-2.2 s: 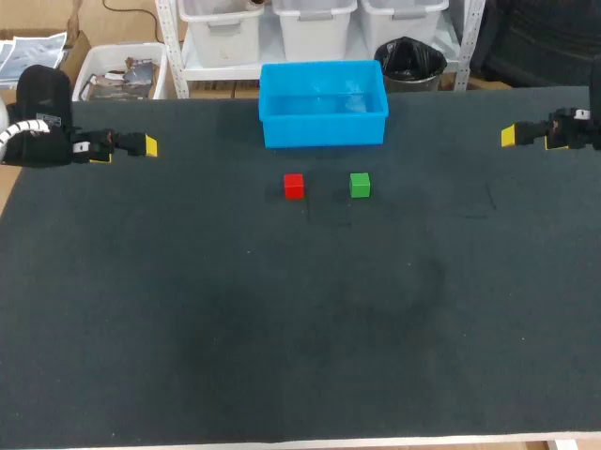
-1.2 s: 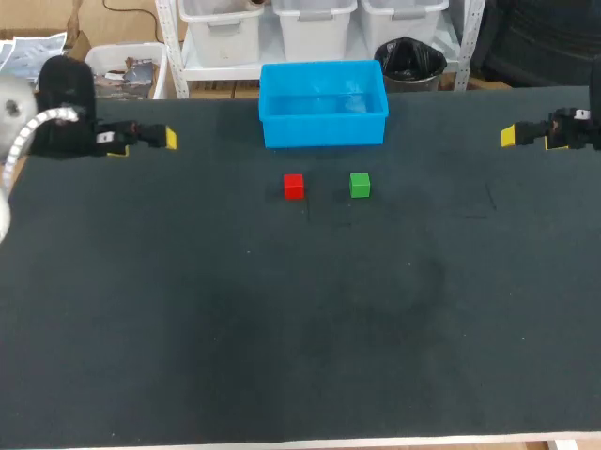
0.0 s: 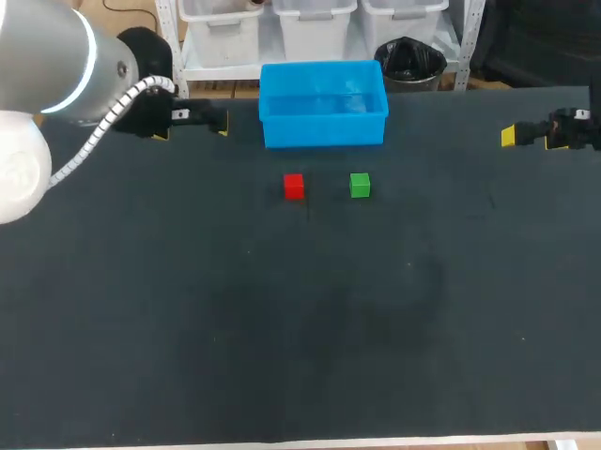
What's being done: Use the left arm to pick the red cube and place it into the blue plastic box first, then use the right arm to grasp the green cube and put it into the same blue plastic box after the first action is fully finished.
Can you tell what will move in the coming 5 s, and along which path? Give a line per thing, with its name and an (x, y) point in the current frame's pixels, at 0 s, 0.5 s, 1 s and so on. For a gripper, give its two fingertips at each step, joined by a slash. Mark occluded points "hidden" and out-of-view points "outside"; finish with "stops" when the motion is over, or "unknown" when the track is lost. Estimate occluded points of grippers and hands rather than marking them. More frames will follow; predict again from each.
left gripper: (227, 130)/(168, 137) (252, 120)/(191, 125) (282, 110)/(220, 114) (309, 114)/(247, 124) (315, 121)/(253, 130) (316, 119)/(255, 127) (315, 127)/(254, 135) (316, 148)/(257, 153) (319, 169)/(262, 171) (320, 176)/(265, 178) (321, 182)/(267, 184)

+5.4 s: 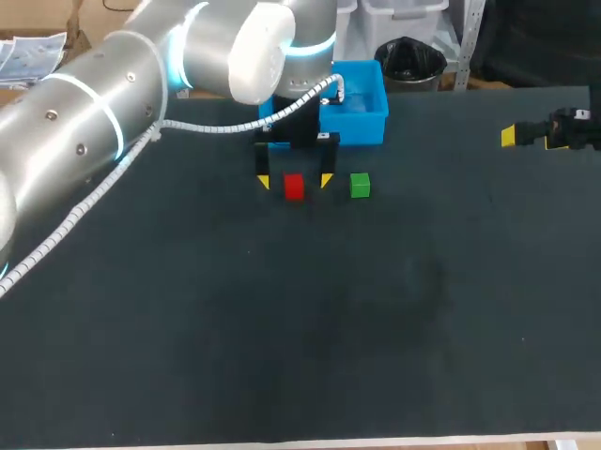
red cube: (294, 187) (293, 187) (291, 182) (289, 150) (290, 108) (286, 83) (284, 67) (298, 62) (303, 65) (302, 76) (290, 81)
left gripper: (321, 188)/(269, 189) (314, 194)/(268, 195) (301, 191)/(280, 192) (301, 159)/(279, 162) (304, 118)/(280, 121) (301, 89)/(278, 97) (300, 68)/(280, 82) (313, 62)/(295, 77) (318, 65)/(300, 80) (316, 75)/(300, 89) (304, 80)/(287, 94)

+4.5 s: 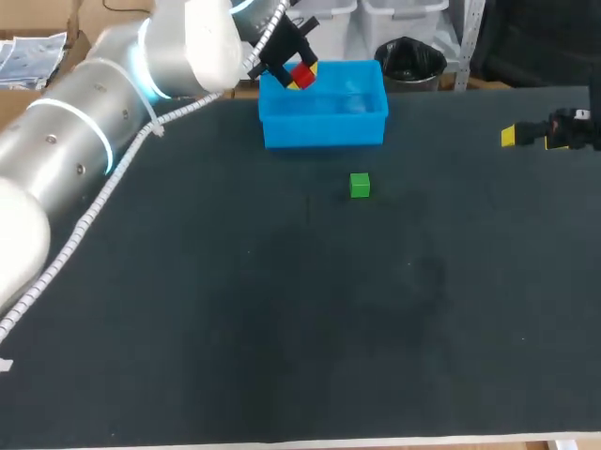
red cube: (302, 76) (290, 81) (302, 112) stops
left gripper: (316, 75)/(300, 89) (304, 80)/(287, 94) (304, 51)/(265, 83) (297, 22)/(249, 47) (291, 31)/(241, 52) (292, 26)/(241, 44) (285, 33)/(254, 45) (271, 48)/(272, 54) (252, 48)/(270, 66) (240, 39)/(265, 75) (239, 40)/(254, 91)

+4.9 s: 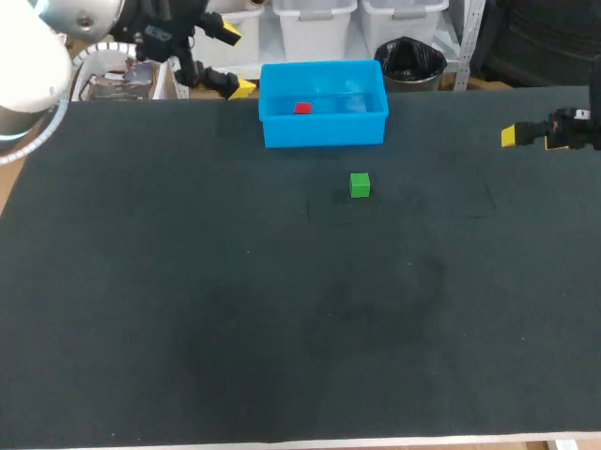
left gripper: (240, 36)/(255, 87) (233, 55)/(247, 106) (225, 75)/(239, 124) stops
right gripper: (501, 139)/(546, 143) (501, 139)/(546, 143) (501, 139)/(546, 143) (483, 146)/(529, 150) (460, 155)/(508, 159) (421, 148)/(472, 148) (412, 149)/(465, 147) (397, 145)/(453, 138) (366, 136)/(427, 128) (341, 133)/(399, 125) (338, 129)/(396, 123)

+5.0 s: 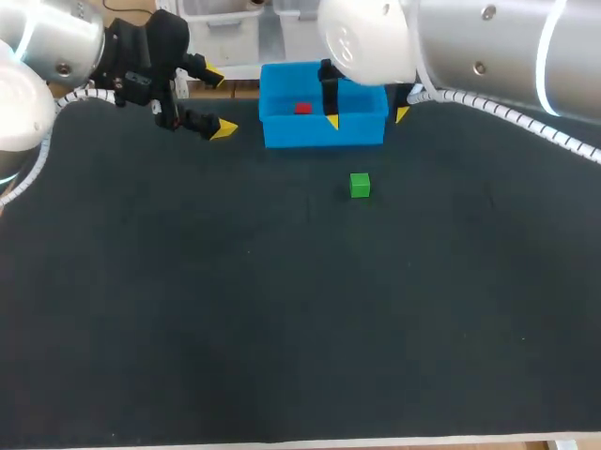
green cube: (360, 186) (360, 186) (360, 186) (360, 186) (360, 186) (360, 186) (361, 186) (363, 186) (369, 174) (373, 146) (375, 112)
right gripper: (338, 129)/(396, 123) (338, 130)/(396, 124) (337, 141)/(395, 134) (337, 156)/(393, 151) (338, 174)/(393, 172) (337, 184)/(391, 181) (342, 189)/(387, 187) (350, 191)/(378, 189) (359, 180)/(379, 179) (362, 152)/(384, 149) (363, 119)/(386, 114)

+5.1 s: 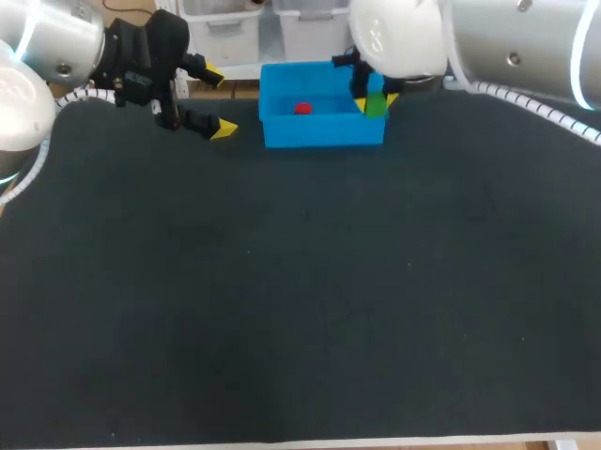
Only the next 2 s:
green cube: (376, 105) (377, 74) (375, 59) (368, 64) (361, 72)
right gripper: (363, 112)/(387, 107) (363, 79)/(387, 75) (362, 62)/(385, 60) (356, 66)/(378, 65) (349, 74)/(370, 73)

